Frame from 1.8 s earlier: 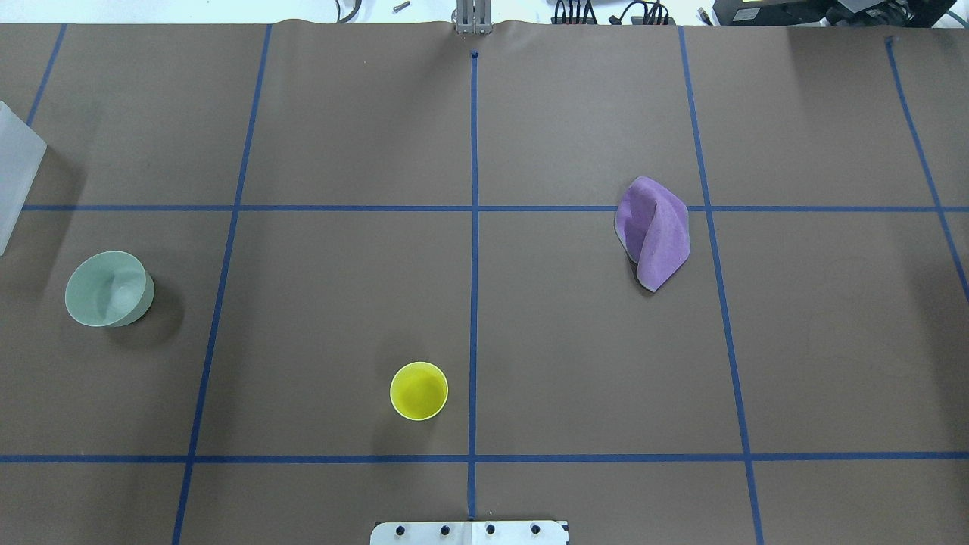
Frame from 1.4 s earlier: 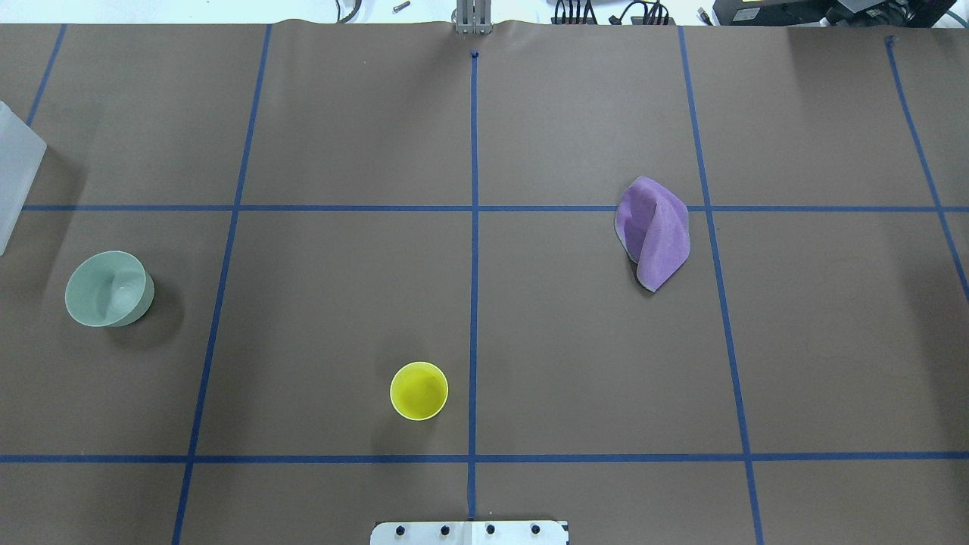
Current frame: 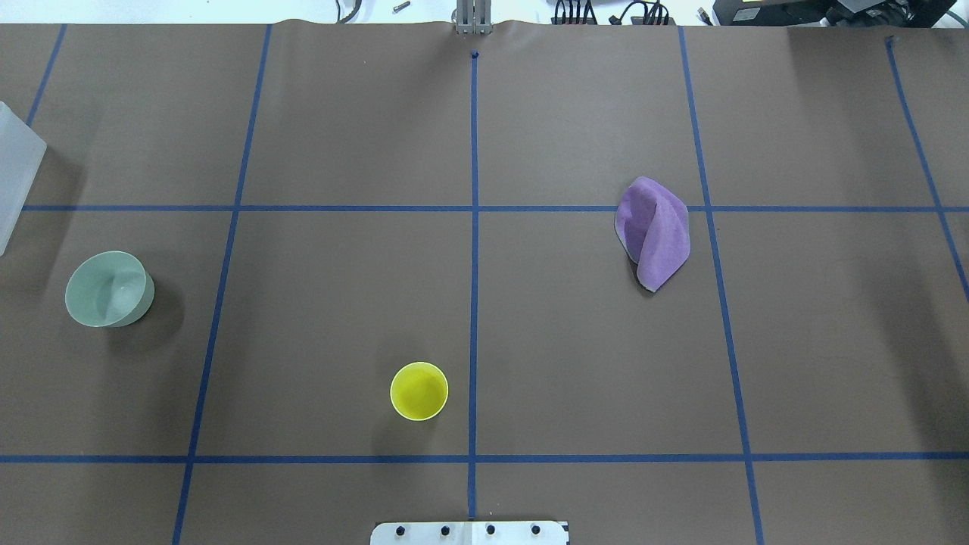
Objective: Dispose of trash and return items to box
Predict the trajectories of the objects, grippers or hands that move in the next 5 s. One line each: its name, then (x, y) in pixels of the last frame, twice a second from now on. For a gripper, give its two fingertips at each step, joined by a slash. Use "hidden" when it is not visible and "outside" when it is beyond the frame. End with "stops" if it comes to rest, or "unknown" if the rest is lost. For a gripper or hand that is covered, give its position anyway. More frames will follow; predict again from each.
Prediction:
pale green bowl: (109, 289) (109, 289) (109, 289) (111, 279) (75, 239) hidden hidden hidden hidden hidden hidden
left gripper: outside (41, 249)/(39, 258) (101, 280)/(100, 289) (97, 271)/(96, 278) (54, 238)/(52, 246) outside outside outside outside outside outside
right gripper: outside outside (949, 212)/(951, 224) (948, 212)/(949, 224) (946, 213)/(947, 225) (941, 216)/(942, 229) (937, 218)/(939, 230) (934, 219)/(935, 231) stops

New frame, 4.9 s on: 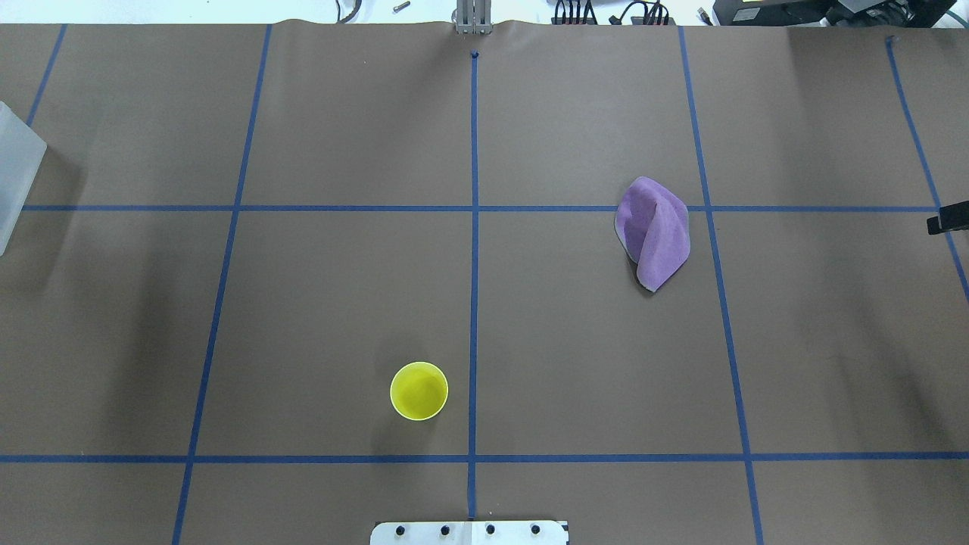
yellow cup: (419, 391) (419, 391) (419, 391) (419, 391) (419, 391) (419, 391) (398, 352) (377, 314) hidden hidden hidden
left gripper: outside outside (137, 185)/(134, 201) (319, 292)/(316, 315) (420, 379)/(420, 395) (428, 400)/(428, 410) (401, 350)/(401, 361) (373, 300)/(373, 312) outside outside outside
right gripper: (927, 221)/(928, 233) (927, 221)/(928, 233) (927, 221)/(929, 233) (928, 221)/(930, 233) (928, 221)/(930, 233) (928, 221)/(930, 233) (922, 217)/(924, 229) (916, 213)/(917, 225) (853, 199)/(854, 215) (774, 182)/(775, 204) (706, 173)/(706, 198)

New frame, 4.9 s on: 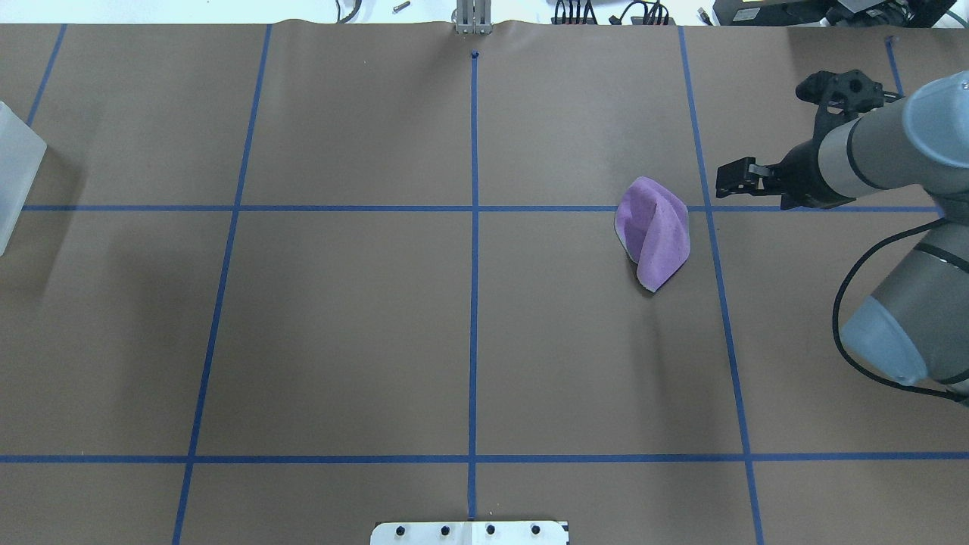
right gripper: (718, 170)/(718, 195) (676, 180)/(677, 205) (648, 194)/(649, 216) (637, 203)/(638, 224) (635, 206)/(636, 227) (634, 209)/(634, 229) (632, 216)/(632, 235) (621, 213)/(621, 232) (632, 199)/(632, 213) (630, 192)/(630, 205) (644, 171)/(645, 183)

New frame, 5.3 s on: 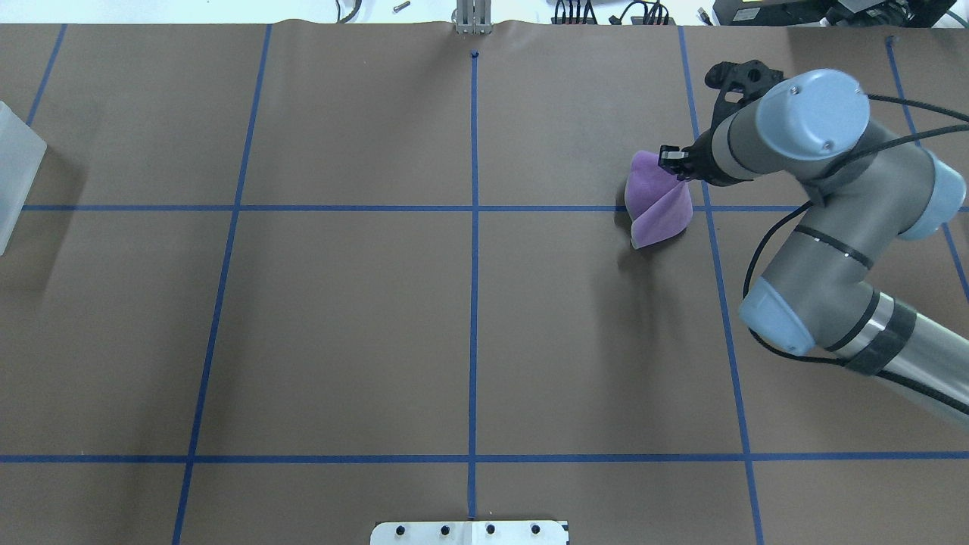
purple cloth: (659, 198) (787, 160) hidden hidden hidden hidden hidden hidden hidden hidden hidden
right gripper: (660, 153)/(662, 165) (811, 100)/(814, 122) outside outside outside outside outside outside outside outside outside

